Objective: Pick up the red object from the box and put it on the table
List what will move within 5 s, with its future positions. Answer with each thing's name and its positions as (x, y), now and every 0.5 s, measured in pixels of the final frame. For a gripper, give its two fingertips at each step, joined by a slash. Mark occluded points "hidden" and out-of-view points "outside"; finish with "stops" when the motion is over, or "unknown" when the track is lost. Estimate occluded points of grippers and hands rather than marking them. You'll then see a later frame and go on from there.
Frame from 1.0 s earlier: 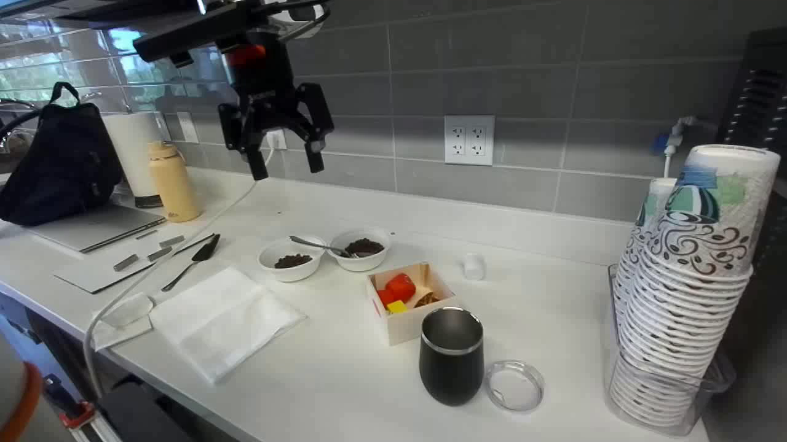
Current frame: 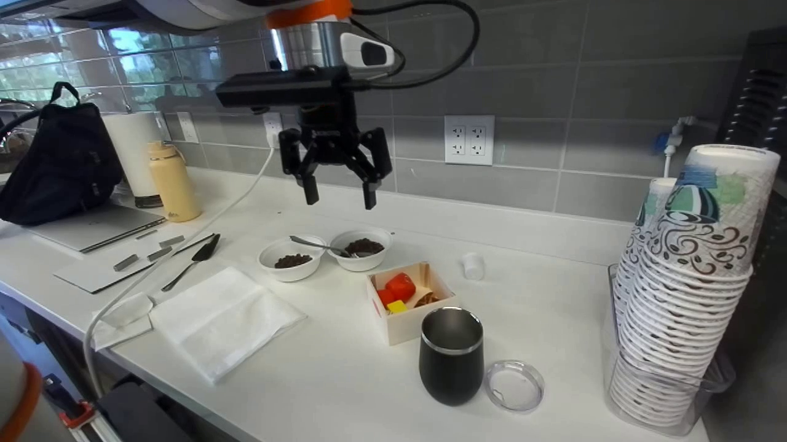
round red object: (400, 289) (400, 289) (400, 289) (400, 289) (400, 289) (400, 289) (403, 292) (404, 287) (409, 275) (402, 274) (384, 290)
gripper: (371, 207)/(317, 204) (403, 234)/(351, 225) (404, 265)/(354, 255) (412, 276)/(365, 268) (419, 286)/(373, 278) (425, 293)/(380, 285) (420, 295)/(388, 289) (412, 291)/(397, 289) (419, 278)/(404, 276) (412, 278)/(396, 276) (388, 299)/(369, 296)

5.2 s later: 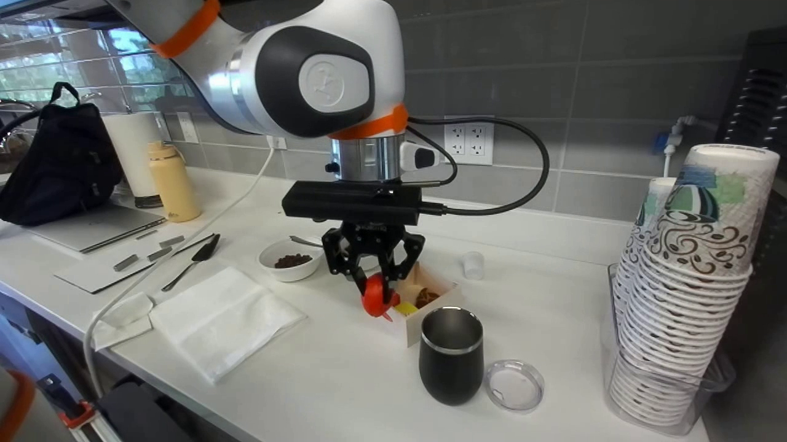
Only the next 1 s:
round red object: (376, 296) (368, 322) (357, 382)
gripper: (387, 300)/(367, 298) (378, 325)/(358, 322) (365, 355)/(338, 347)

